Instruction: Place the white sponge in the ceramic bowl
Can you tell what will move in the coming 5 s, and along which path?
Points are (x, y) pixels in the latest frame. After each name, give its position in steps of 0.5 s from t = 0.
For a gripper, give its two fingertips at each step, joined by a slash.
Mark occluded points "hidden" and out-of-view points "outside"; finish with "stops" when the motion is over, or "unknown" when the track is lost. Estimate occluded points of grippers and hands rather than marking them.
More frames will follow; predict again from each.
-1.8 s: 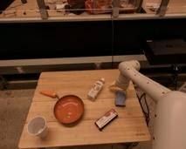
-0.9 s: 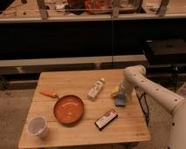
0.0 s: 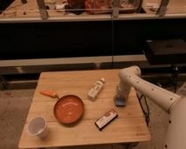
blue-grey sponge: (121, 99) (120, 99) (121, 99) (120, 97) (119, 94) (115, 91) (111, 88) (106, 86) (103, 86) (100, 87) (97, 87)
robot's right gripper: (123, 100)/(115, 99) (119, 99)/(118, 99) (119, 97)/(118, 97) (118, 95)/(117, 95) (116, 93)/(115, 93) (114, 90)/(113, 90) (109, 87)/(108, 87) (103, 85)/(102, 85) (101, 85)/(100, 85) (98, 85)/(97, 85) (94, 86)/(93, 86)

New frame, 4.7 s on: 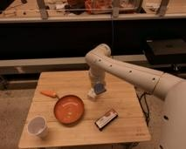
blue-grey sponge: (99, 87) (96, 88) (91, 88) (87, 88) (83, 89) (80, 89) (78, 90) (76, 91) (74, 91) stops
robot's right gripper: (96, 86)/(95, 86) (93, 86)/(91, 86) (89, 86)/(88, 86) (84, 86)/(82, 87) (79, 88)/(78, 88) (76, 88)/(75, 89) (74, 89)/(73, 90) (72, 90)/(71, 90) (70, 90)/(69, 91) stops

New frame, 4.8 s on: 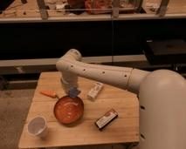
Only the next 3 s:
blue-grey sponge: (73, 91) (73, 91) (72, 91) (72, 91) (72, 91) (70, 93) (70, 97)
robot's right gripper: (69, 90)/(68, 91) (69, 90)/(68, 91) (68, 90)/(67, 91) (71, 89)/(64, 93) (70, 89)/(64, 93) (73, 87)/(60, 95) (74, 86)/(59, 95)

